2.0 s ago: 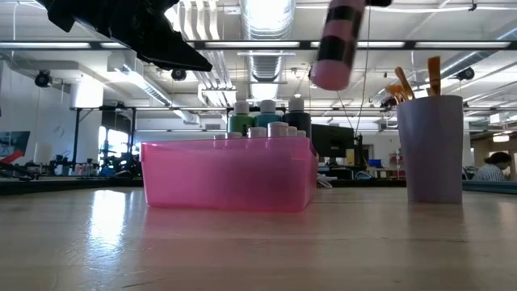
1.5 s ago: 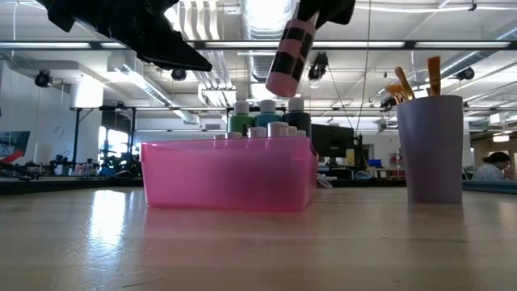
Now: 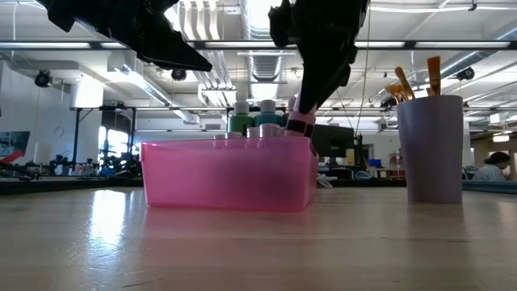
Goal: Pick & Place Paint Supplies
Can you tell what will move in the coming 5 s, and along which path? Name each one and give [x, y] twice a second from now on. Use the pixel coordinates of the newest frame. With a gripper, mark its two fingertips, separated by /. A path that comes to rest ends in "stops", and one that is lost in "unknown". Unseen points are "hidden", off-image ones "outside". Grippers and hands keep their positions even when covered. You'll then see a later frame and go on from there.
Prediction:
pink paint bottle with black label: [298, 136] [296, 144] [296, 149] [294, 158] [260, 188] [250, 191] [250, 191] [250, 191] [250, 191] [250, 191] [261, 190]
robot's left gripper: [211, 68]/[207, 64] [211, 68]/[207, 64] [211, 68]/[207, 64] [211, 68]/[207, 64] [211, 68]/[207, 64] [209, 70]/[204, 66] [212, 65]/[208, 60] [216, 54]/[212, 48] [198, 51]/[192, 45] [192, 51]/[185, 46] [193, 50]/[186, 45]
robot's right gripper: [303, 111]/[305, 115] [303, 119]/[306, 123] [301, 124]/[304, 127] [298, 120]/[302, 126] [295, 120]/[302, 128] [313, 123]/[314, 129] [295, 119]/[290, 119] [263, 114]/[253, 110] [257, 135]/[236, 130] [260, 153]/[239, 148] [272, 178]/[253, 173]

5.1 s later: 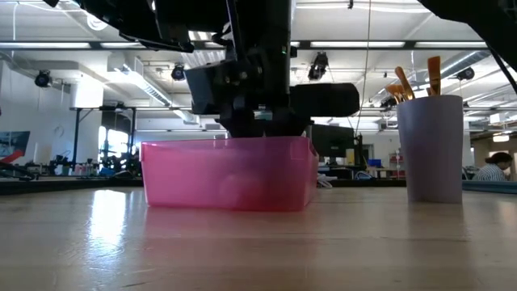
pink paint bottle with black label: [263, 190] [263, 190] [262, 190] [261, 191] [266, 190] [265, 180] [263, 167] [263, 119] [270, 40] [273, 5] [293, 3]
robot's left gripper: [193, 50]/[186, 45] [193, 51]/[186, 45] [193, 51]/[186, 46] [193, 51]/[186, 46] [193, 51]/[186, 46] [193, 51]/[186, 46] [193, 53]/[186, 48] [194, 52]/[188, 46] [202, 50]/[196, 45] [227, 26]/[224, 19] [260, 6]/outside
robot's right gripper: [273, 183]/[255, 178] [267, 184]/[255, 181] [258, 176]/[252, 174] [274, 192]/[258, 189] [277, 199]/[257, 195] [273, 196]/[259, 194] [271, 173]/[259, 171] [267, 125]/[258, 126] [271, 39]/[265, 46] outside outside

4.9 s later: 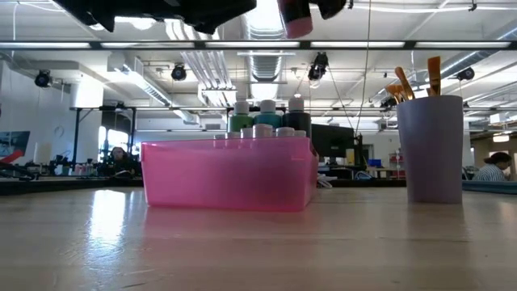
pink paint bottle with black label: [291, 0] [303, 16] [303, 18] [301, 17] [295, 20] [286, 25] [258, 42] [222, 85] [218, 108] [221, 124] [222, 144]
robot's left gripper: [255, 5]/outside [289, 4]/outside outside outside outside outside [269, 6]/outside [239, 61]/[238, 54] [232, 89]/[232, 85] [229, 97]/[229, 94] [234, 112]/[234, 109]
robot's right gripper: outside [302, 20]/[299, 24] [299, 14]/[296, 18] [298, 13]/[295, 18] [299, 16]/[296, 20] [299, 14]/[296, 21] [307, 33]/[302, 42] [328, 29]/[322, 41] [380, 11]/[374, 19] [400, 23]/[398, 25] [402, 47]/[401, 48]

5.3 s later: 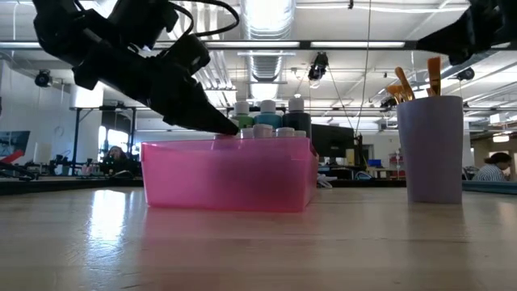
pink paint bottle with black label: [222, 157] [219, 163] [215, 163] stops
robot's left gripper: [236, 130]/[237, 129] [234, 134]/[236, 133] [229, 140]/[231, 139] [228, 141]/[231, 140] [228, 111]/[230, 106] [189, 57]/[184, 47] [161, 31]/[153, 19] [158, 27]/[149, 14] [116, 38]/[94, 19] [119, 82]/[96, 72] [121, 83]/[99, 73]
robot's right gripper: [414, 49]/[413, 51] [417, 50]/[413, 53] [415, 54]/[410, 57] [416, 53]/[409, 58] [417, 53]/[409, 58] [417, 50]/[409, 60] [417, 49]/[408, 61] stops

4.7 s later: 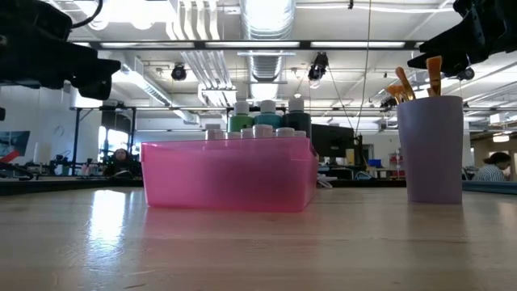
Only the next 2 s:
robot's right gripper: [419, 51]/[407, 65] [410, 42]/[401, 55] [406, 71]/[397, 80] stops

